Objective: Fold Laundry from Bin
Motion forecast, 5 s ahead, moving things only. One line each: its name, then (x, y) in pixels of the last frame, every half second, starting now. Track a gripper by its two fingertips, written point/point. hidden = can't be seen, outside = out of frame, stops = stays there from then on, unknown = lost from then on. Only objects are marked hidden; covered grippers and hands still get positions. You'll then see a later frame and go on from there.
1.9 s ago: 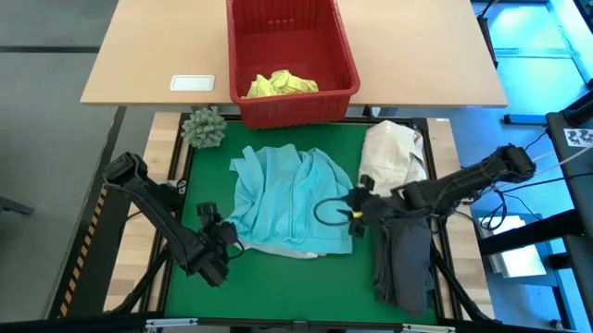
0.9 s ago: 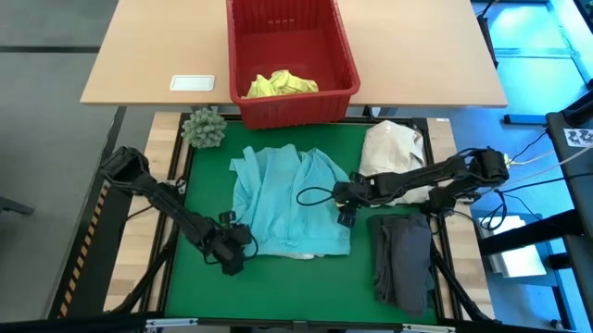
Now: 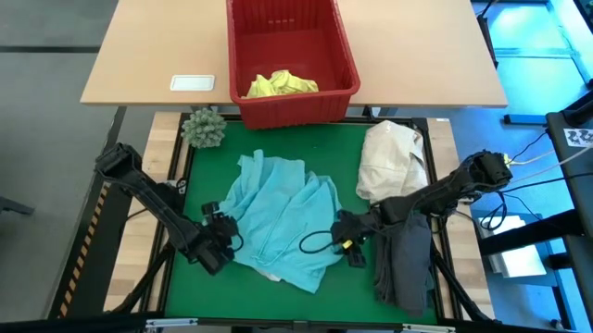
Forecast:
light blue shorts: (280, 220) (281, 221) (281, 221) (279, 222) (272, 216) (267, 210) (267, 208) (267, 209) (266, 212) stops
robot's left gripper: (230, 222)/(233, 231) (249, 224)/(252, 235) (270, 233)/(272, 244) (273, 247)/(275, 257) (256, 241)/(258, 251) (243, 211)/(247, 221) (259, 248)/(259, 259) (261, 264)/(261, 275) (253, 276)/(251, 286) (244, 277)/(243, 288) (244, 276)/(243, 287)
robot's right gripper: (334, 254)/(332, 245) (321, 223)/(320, 213) (324, 197)/(326, 188) (328, 199)/(330, 190) (338, 222)/(338, 213) (333, 252)/(331, 243) (332, 216)/(331, 207) (334, 222)/(334, 213) (341, 229)/(340, 221) (339, 233)/(338, 224) (326, 229)/(325, 221)

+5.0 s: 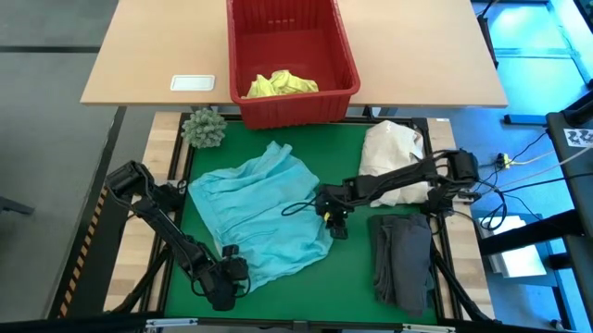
light blue shorts: (264, 216) (265, 216) (270, 218) (275, 219) (276, 218) (276, 216) (276, 216) (276, 216) (278, 216) (279, 218) (278, 222)
robot's right gripper: (326, 229)/(325, 221) (336, 236)/(336, 232) (354, 231)/(354, 231) (362, 242)/(361, 239) (337, 214)/(338, 207) (336, 182)/(338, 175) (341, 217)/(341, 210) (338, 231)/(338, 224) (344, 228)/(344, 227) (359, 232)/(359, 231) (367, 253)/(367, 252)

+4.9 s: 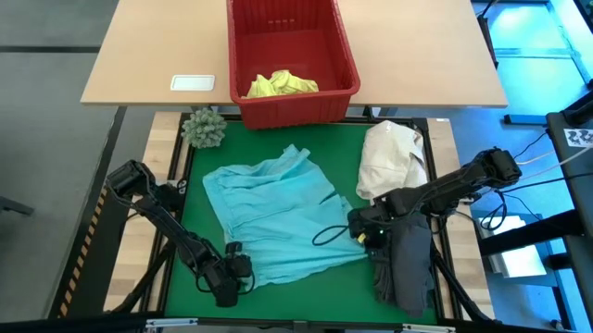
light blue shorts: (280, 220) (275, 232) (273, 237) (273, 237) (273, 237) (273, 237) (273, 237) (274, 237) (275, 237) (281, 238) (286, 239)
robot's left gripper: (244, 275)/(243, 286) (230, 296)/(227, 307) (232, 285)/(230, 297) (235, 274)/(234, 286) (237, 268)/(236, 280) (235, 262)/(235, 272) (235, 263)/(235, 270) (236, 261)/(236, 269) (237, 260)/(237, 268) (237, 260)/(237, 267) (226, 259)/(226, 266)
robot's right gripper: (367, 253)/(367, 253) (363, 251)/(362, 247) (341, 223)/(339, 219) (339, 228)/(335, 217) (337, 229)/(331, 217) (331, 224)/(326, 213) (327, 224)/(322, 213) (326, 223)/(325, 221) (334, 223)/(334, 222) (352, 223)/(352, 223) (351, 223)/(351, 223)

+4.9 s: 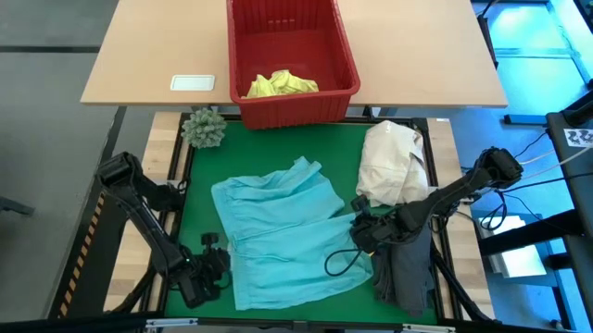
light blue shorts: (286, 239) (286, 239) (287, 239) (287, 239) (287, 239) (287, 239) (287, 239) (289, 233) (291, 226) stops
robot's left gripper: (229, 262)/(229, 269) (223, 230)/(224, 236) (241, 254)/(241, 261) (249, 285)/(247, 292) (256, 277)/(252, 290) (255, 238)/(253, 253) (235, 181)/(239, 189) (240, 180)/(240, 181) (235, 168)/(235, 168) (243, 165)/(244, 166) (250, 209)/(250, 209)
robot's right gripper: (351, 223)/(351, 223) (352, 225)/(352, 225) (355, 226)/(353, 221) (340, 253)/(336, 243) (333, 250)/(328, 240) (321, 215)/(319, 205) (308, 172)/(307, 169) (300, 168)/(300, 168) (312, 144)/(312, 144) (318, 141)/(318, 141) (333, 182)/(333, 182)

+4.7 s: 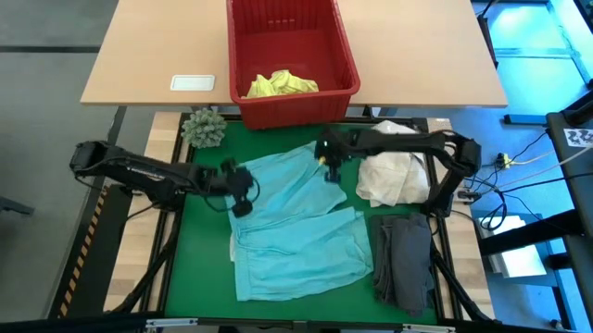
light blue shorts: (292, 225) (292, 225) (293, 224) (293, 224) (293, 224) (293, 224) (293, 224) (293, 223) (291, 229) (284, 242) (279, 238)
robot's left gripper: (254, 185)/(254, 185) (246, 213)/(246, 213) (247, 207)/(247, 207) (252, 248)/(252, 248) (257, 292)/(256, 292) (253, 297)/(249, 307) (251, 286)/(246, 303) (253, 280)/(249, 297) (252, 285)/(252, 286) (242, 320)/(242, 320) (227, 285)/(227, 286)
robot's right gripper: (324, 161)/(324, 161) (343, 188)/(343, 188) (338, 172)/(338, 172) (329, 216)/(329, 216) (337, 256)/(337, 256) (342, 294)/(338, 285) (340, 288)/(332, 267) (344, 280)/(337, 260) (340, 271)/(340, 271) (342, 283)/(341, 283) (321, 240)/(321, 240)

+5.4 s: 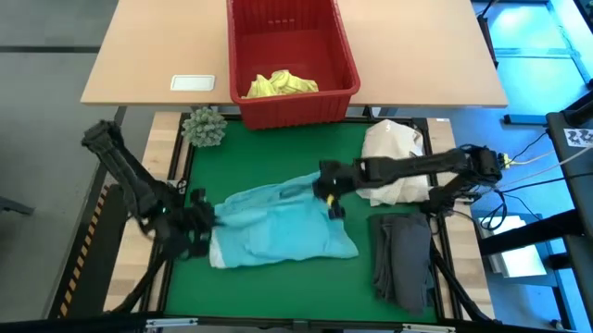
light blue shorts: (280, 225) (282, 213) (281, 209) (280, 207) (279, 208) (273, 209) (271, 209) (271, 206) stops
robot's left gripper: (225, 226)/(225, 226) (228, 200)/(228, 201) (226, 184)/(229, 191) (230, 175)/(234, 183) (253, 218)/(255, 226) (237, 234)/(239, 242) (240, 231)/(243, 238) stops
robot's right gripper: (314, 195)/(314, 195) (314, 174)/(314, 174) (318, 164)/(319, 157) (318, 166)/(320, 155) (311, 220)/(311, 214) (335, 223)/(335, 222) (312, 242)/(312, 242) (326, 223)/(326, 223) (337, 232)/(337, 232) (332, 219)/(332, 219) (330, 224)/(330, 214)

